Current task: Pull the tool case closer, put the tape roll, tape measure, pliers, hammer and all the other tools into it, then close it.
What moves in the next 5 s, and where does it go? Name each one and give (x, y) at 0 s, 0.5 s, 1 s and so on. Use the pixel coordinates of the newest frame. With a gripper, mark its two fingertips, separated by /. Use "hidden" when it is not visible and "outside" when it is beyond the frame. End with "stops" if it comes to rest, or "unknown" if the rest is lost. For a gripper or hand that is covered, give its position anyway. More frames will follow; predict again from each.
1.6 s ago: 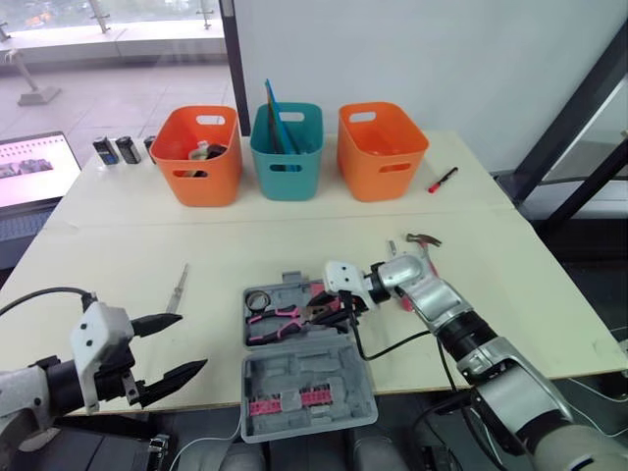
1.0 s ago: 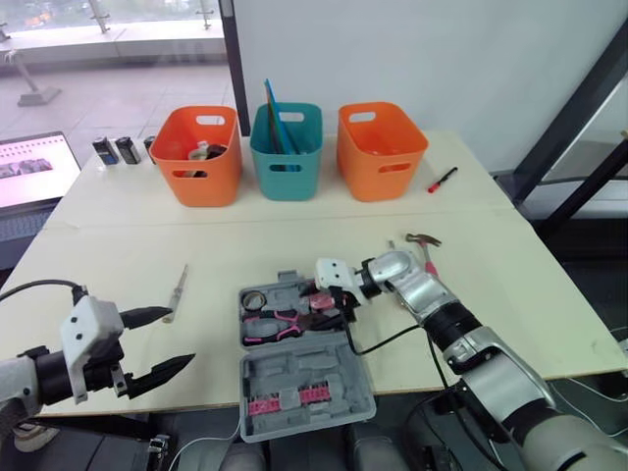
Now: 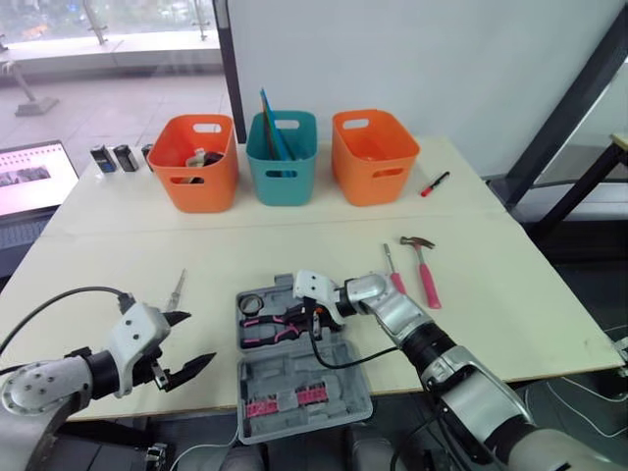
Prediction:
grey tool case: (300, 359) (302, 359) (304, 358) (306, 352) (310, 336) (308, 320) (303, 312) stops
black tape roll: (250, 304) (252, 303) (254, 302) (257, 297) (265, 284) (268, 270) (268, 264) (266, 266) stops
pink tape measure: hidden hidden (322, 295) (324, 291) (330, 281) (332, 270) (330, 266) stops
pink and black pliers: (284, 328) (286, 327) (287, 327) (290, 321) (295, 308) (297, 295) (295, 288) stops
clear tester screwdriver: (175, 298) (176, 297) (177, 295) (179, 294) (185, 291) (186, 291) (183, 293) stops
left gripper: (191, 314)/(217, 353) (205, 337)/(218, 358) (222, 356)/(224, 362) (245, 349)/(246, 353) (258, 330)/(258, 333) (262, 312)/(262, 315) (259, 303)/(259, 305) (258, 304)/(258, 306) (258, 304)/(258, 306) (257, 302)/(257, 305) (237, 302)/(238, 305)
right gripper: (283, 315)/(284, 320) (330, 316)/(331, 320) (365, 320)/(367, 323) (356, 325)/(357, 328) (352, 317)/(353, 319) (347, 307)/(348, 309) (344, 302)/(345, 304) (343, 301)/(344, 304) (343, 301)/(344, 303) (342, 300)/(343, 302) (355, 295)/(355, 298)

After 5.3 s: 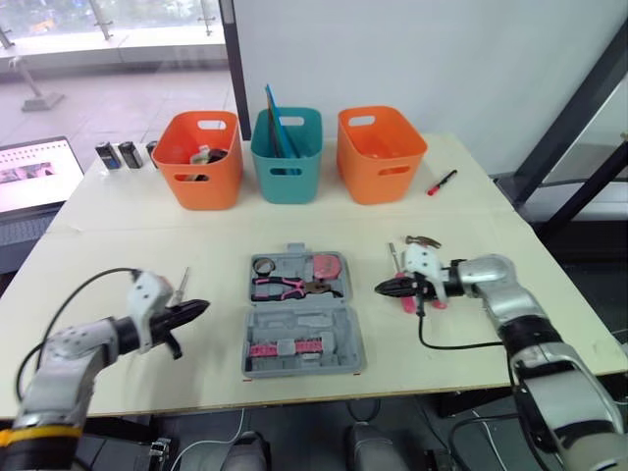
clear tester screwdriver: (178, 295) (178, 295) (179, 295) (181, 294) (184, 291) (184, 291) (183, 291) (211, 275) (253, 276) (274, 294) (286, 310)
left gripper: (209, 301)/(210, 304) (49, 348)/(94, 360) (58, 327)/(105, 336) (79, 303)/(127, 310) (142, 282)/(182, 285) (174, 282)/(201, 286) (180, 293)/(192, 295) (214, 272)/(223, 275) (257, 275)/(263, 278) (275, 296)/(280, 300) (286, 313)/(290, 317)
right gripper: (375, 287)/(375, 290) (476, 258)/(456, 279) (430, 247)/(421, 275) (382, 237)/(382, 275) (358, 238)/(357, 281) (366, 244)/(361, 283) (366, 245)/(360, 285) (364, 253)/(360, 296) (364, 263)/(354, 308) (361, 270)/(349, 315) (356, 276)/(345, 321)

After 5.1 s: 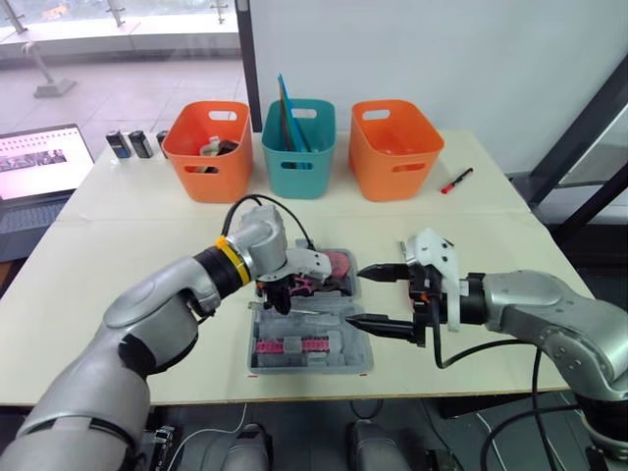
pink and black pliers: (298, 286) (301, 283) (304, 279) stops
clear tester screwdriver: (284, 309) (294, 308) (300, 307) (297, 306) (298, 306) (296, 305) (301, 297) (302, 292) (301, 293) stops
left gripper: (284, 311)/(287, 315) (293, 310)/(297, 314) (298, 293)/(301, 315) (294, 272)/(295, 293) (300, 289)/(300, 300) (297, 303)/(297, 308) (302, 296)/(302, 301) (303, 289)/(303, 294) (301, 285)/(304, 294) (297, 262)/(310, 283) (293, 280)/(312, 298)
right gripper: (356, 274)/(344, 319) (358, 273)/(346, 317) (358, 273)/(346, 318) (353, 275)/(344, 320) (348, 273)/(339, 320) (345, 271)/(338, 317) (345, 270)/(336, 316) (344, 269)/(335, 315) (344, 268)/(334, 314) (341, 270)/(332, 315) (339, 270)/(330, 316)

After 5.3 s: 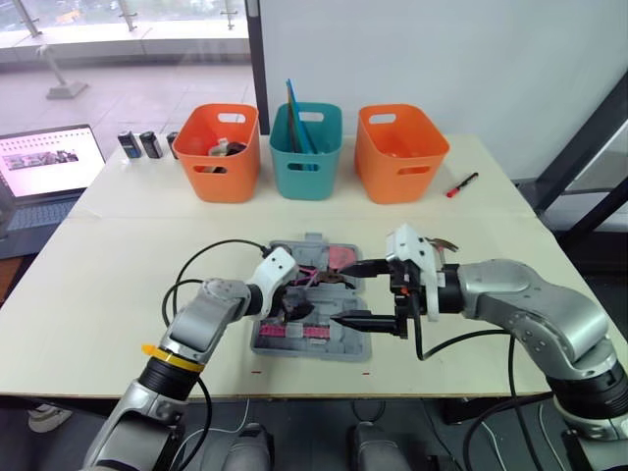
clear tester screwdriver: (298, 296) (296, 291) (227, 308) (212, 316) (210, 319) (211, 319) (209, 313) (202, 283) (268, 259) (283, 285) (294, 296)
left gripper: (290, 290)/(314, 307) (300, 287)/(303, 291) (231, 304)/(235, 308) (197, 319)/(220, 321) (181, 323)/(222, 323) (200, 308)/(235, 308) (203, 310)/(228, 311) (204, 281)/(209, 284) (267, 260)/(268, 265) (281, 289)/(284, 293) (290, 296)/(293, 299)
right gripper: (338, 271)/(329, 317) (338, 271)/(329, 317) (329, 275)/(323, 323) (335, 280)/(333, 327) (342, 283)/(343, 329) (340, 283)/(343, 330) (339, 282)/(341, 328) (339, 280)/(341, 327) (344, 288)/(339, 335) (353, 294)/(340, 338) (355, 292)/(341, 335)

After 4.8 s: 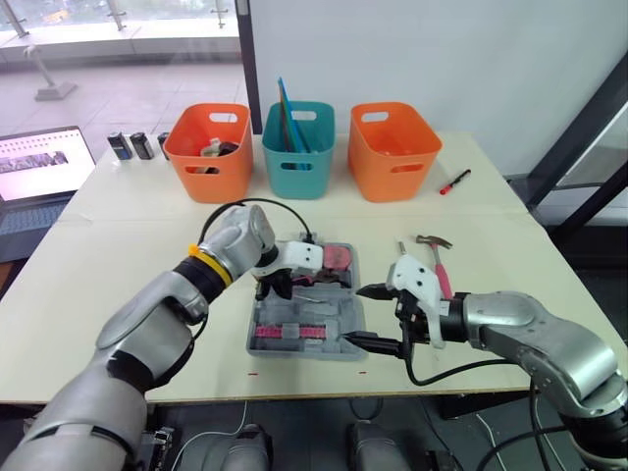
left gripper: (289, 296)/(291, 299) (293, 295)/(296, 298) (295, 297)/(298, 301) (295, 291)/(297, 305) (299, 284)/(300, 297) (298, 291)/(299, 297) (302, 298)/(302, 302) (307, 301)/(307, 305) (303, 289)/(303, 293) (308, 302)/(308, 306) (283, 265)/(283, 270)
right gripper: (355, 292)/(341, 336) (355, 291)/(341, 335) (355, 289)/(341, 332) (354, 288)/(341, 332) (349, 288)/(338, 332) (349, 283)/(339, 327) (360, 280)/(349, 322) (365, 278)/(354, 319) (362, 273)/(351, 314) (363, 275)/(352, 316) (378, 280)/(367, 320)

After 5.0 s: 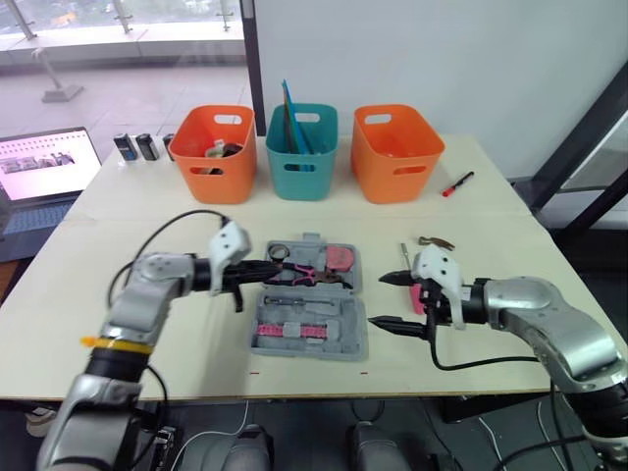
pink-handled hammer: (443, 273) (439, 272) (439, 272) (437, 270) (434, 269) (433, 269) (429, 274) (431, 295) (428, 314) (423, 331) (418, 345)
left gripper: (283, 265)/(283, 270) (118, 306)/(149, 327) (95, 316)/(131, 338) (220, 243)/(237, 281) (234, 237)/(251, 277) (211, 249)/(238, 286) (208, 249)/(238, 286) (228, 248)/(253, 286) (237, 250)/(260, 287) (237, 253)/(261, 289) (237, 255)/(262, 290)
right gripper: (378, 280)/(367, 320) (464, 283)/(445, 312) (480, 290)/(458, 316) (491, 319)/(459, 338) (472, 281)/(442, 298) (434, 247)/(417, 260) (427, 260)/(416, 265) (425, 278)/(414, 283) (418, 285)/(406, 299) (409, 286)/(395, 312) (401, 287)/(386, 323)

